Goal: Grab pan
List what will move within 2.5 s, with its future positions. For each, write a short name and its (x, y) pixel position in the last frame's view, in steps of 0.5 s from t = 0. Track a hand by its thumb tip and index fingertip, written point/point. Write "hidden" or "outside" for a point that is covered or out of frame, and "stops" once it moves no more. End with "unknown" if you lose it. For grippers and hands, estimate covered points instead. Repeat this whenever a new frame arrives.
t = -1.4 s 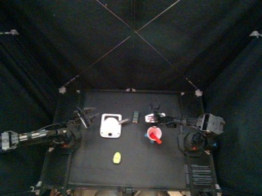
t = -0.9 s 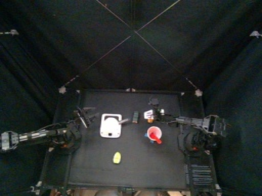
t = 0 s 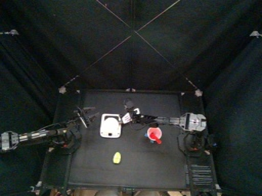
right robot hand: (134, 110)/(122, 118) (127, 113)/(115, 122) (125, 116)/(114, 123) stops

